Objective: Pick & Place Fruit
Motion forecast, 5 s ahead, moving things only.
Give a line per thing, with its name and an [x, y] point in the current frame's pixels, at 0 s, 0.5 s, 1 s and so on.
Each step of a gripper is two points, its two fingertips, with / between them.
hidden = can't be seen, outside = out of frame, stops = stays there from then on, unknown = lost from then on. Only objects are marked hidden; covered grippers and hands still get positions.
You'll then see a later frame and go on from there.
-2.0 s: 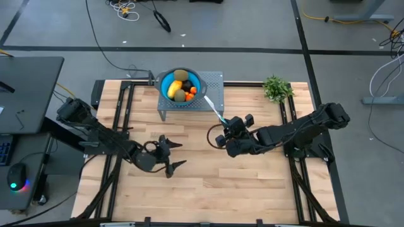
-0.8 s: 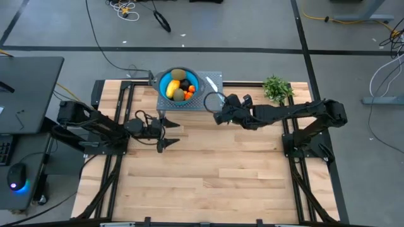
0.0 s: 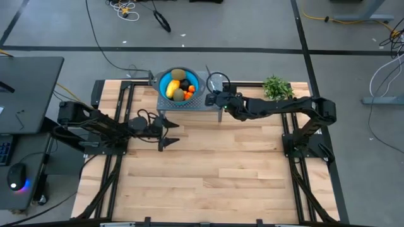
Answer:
robot's left gripper: [179, 126]/[180, 139] [176, 133]/[175, 146] [176, 136]/[174, 148] [176, 137]/[173, 149] [175, 137]/[173, 150] [175, 140]/[171, 152] [177, 136]/[173, 148] [177, 132]/[175, 140] [172, 128]/[172, 128] [166, 123]/[165, 123] [160, 116]/[160, 116]
robot's right gripper: [214, 92]/[216, 92] [208, 96]/[210, 96] [210, 94]/[212, 94] [208, 93]/[212, 94] [204, 98]/[209, 97] [206, 108]/[210, 106] [206, 126]/[209, 121] [221, 129]/[221, 128] [239, 130]/[239, 130] [248, 130]/[248, 130] [249, 131]/[249, 131]

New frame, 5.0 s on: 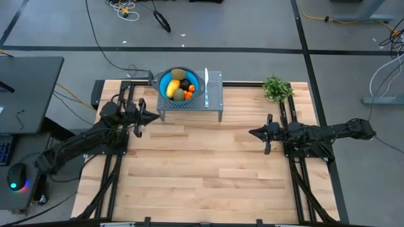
robot's left gripper: [160, 116]/[160, 116] [157, 113]/[157, 113] [157, 112]/[157, 113] [150, 109]/[150, 109] [152, 111]/[152, 111] [155, 112]/[155, 112] [157, 117]/[157, 117] [158, 120]/[158, 120] stops

